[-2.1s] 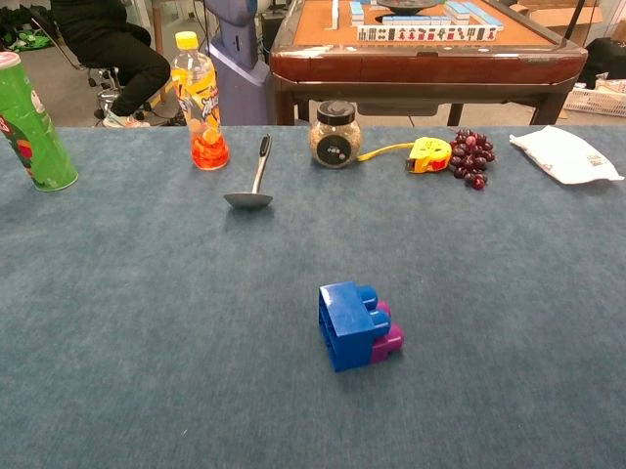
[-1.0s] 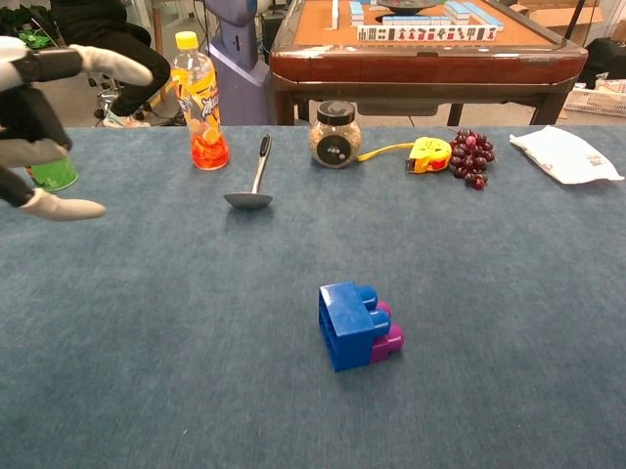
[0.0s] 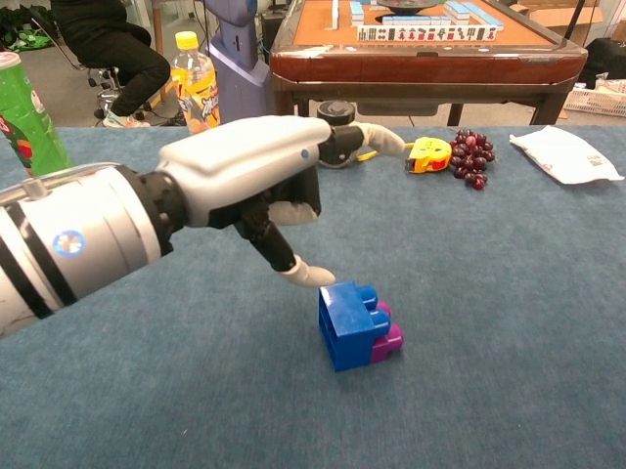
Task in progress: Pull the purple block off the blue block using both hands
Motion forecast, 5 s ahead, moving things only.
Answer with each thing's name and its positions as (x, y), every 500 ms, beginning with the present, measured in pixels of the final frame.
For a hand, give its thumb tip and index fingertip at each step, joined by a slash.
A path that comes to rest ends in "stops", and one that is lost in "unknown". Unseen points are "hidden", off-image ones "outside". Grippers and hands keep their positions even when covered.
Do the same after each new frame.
blue block: (350, 324) (350, 324) (350, 324) (350, 324) (341, 315) (337, 311) (337, 311) (337, 311) (337, 309) (336, 305) (325, 281)
purple block: (381, 334) (381, 334) (381, 334) (381, 334) (370, 333) (364, 333) (364, 333) (364, 333) (364, 332) (362, 327) (352, 301)
left robot hand: (335, 279)/(404, 149) (373, 320)/(450, 195) (385, 346)/(464, 226) (376, 354)/(449, 240) (340, 337)/(402, 231) (309, 332)/(366, 236) (311, 341)/(364, 259) (317, 344)/(361, 272) (321, 337)/(356, 273) (320, 329)/(348, 271) (311, 304)/(335, 246)

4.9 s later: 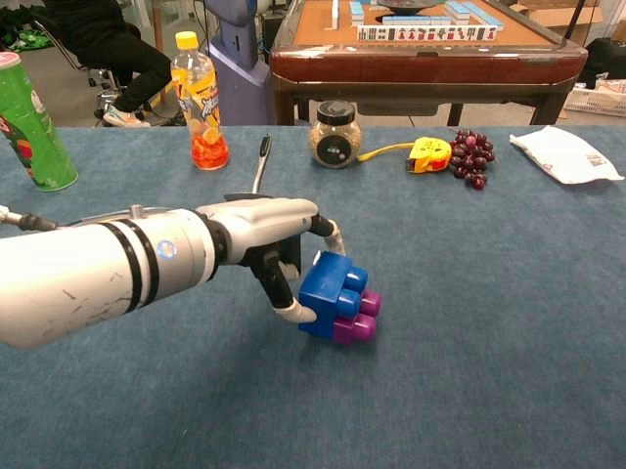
blue block: (330, 294) (304, 230) (250, 132) (224, 84) (231, 72) (230, 61) (234, 47) (247, 35) (255, 32) (263, 29) (270, 28)
purple block: (356, 316) (336, 243) (285, 134) (261, 83) (269, 70) (269, 57) (275, 43) (289, 30) (297, 28) (305, 24) (313, 23)
left robot hand: (315, 318)/(341, 259) (297, 252)/(309, 193) (251, 154)/(238, 98) (228, 109)/(204, 51) (235, 95)/(212, 38) (235, 84)/(211, 28) (239, 70)/(213, 14) (252, 58)/(223, 2) (260, 55)/(230, 0) (267, 50)/(238, 0) (274, 49)/(245, 0)
right robot hand: outside outside outside outside outside outside (400, 18)/(371, 0) (372, 29)/(343, 0) (344, 36)/(319, 0) (324, 42)/(305, 0) (314, 47)/(301, 0)

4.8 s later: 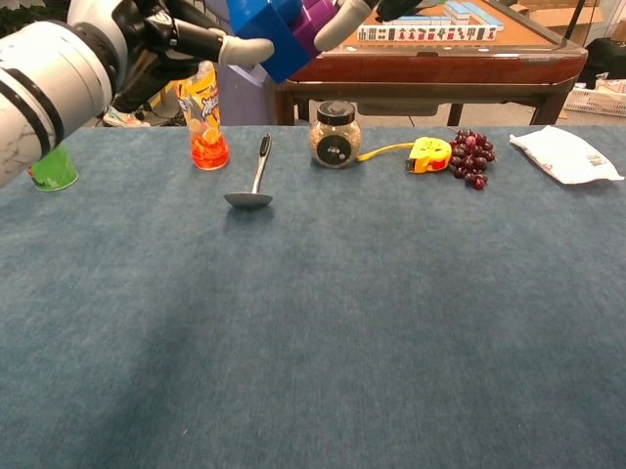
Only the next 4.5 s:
blue block: (270, 27) (271, 29) (270, 29) (269, 30) (267, 39) (259, 97) (251, 200) (238, 252) (223, 261) (223, 261)
purple block: (313, 22) (314, 25) (313, 26) (316, 22) (327, 17) (374, 39) (433, 116) (483, 198) (524, 254) (524, 254)
left robot hand: (273, 48)/(245, 0) (275, 50)/(245, 0) (275, 50)/(245, 0) (274, 51)/(243, 0) (269, 61)/(239, 6) (256, 119)/(240, 62) (243, 220)/(249, 163) (196, 255)/(211, 185) (141, 241)/(155, 152) outside
right robot hand: (317, 46)/(301, 0) (310, 48)/(301, 0) (305, 48)/(301, 0) (306, 45)/(303, 0) (316, 43)/(310, 0) (371, 71)/(352, 25) (439, 148)/(407, 104) (487, 164)/(445, 114) (519, 136)/(471, 73) outside

